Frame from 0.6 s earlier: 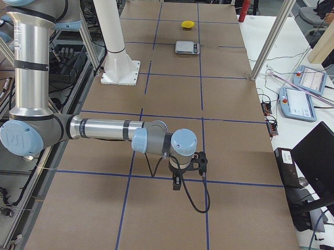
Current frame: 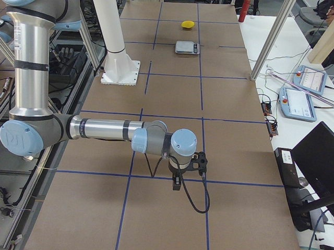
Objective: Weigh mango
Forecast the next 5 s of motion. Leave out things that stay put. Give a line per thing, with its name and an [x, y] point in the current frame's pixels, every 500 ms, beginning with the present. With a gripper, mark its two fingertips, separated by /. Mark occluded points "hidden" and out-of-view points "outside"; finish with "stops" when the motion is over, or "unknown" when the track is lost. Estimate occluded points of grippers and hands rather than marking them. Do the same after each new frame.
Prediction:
yellow mango: [188, 24] [188, 24] [188, 24] [188, 24] [188, 24] [189, 20] [190, 19] [189, 28] [189, 36] [189, 42] [189, 42]
right gripper: outside outside outside [186, 23]/[187, 20] [187, 26]/[187, 22] [188, 22]/[189, 19] [189, 21]/[189, 18] [189, 30]/[189, 26] [189, 38]/[189, 34] [189, 44]/[189, 40] outside

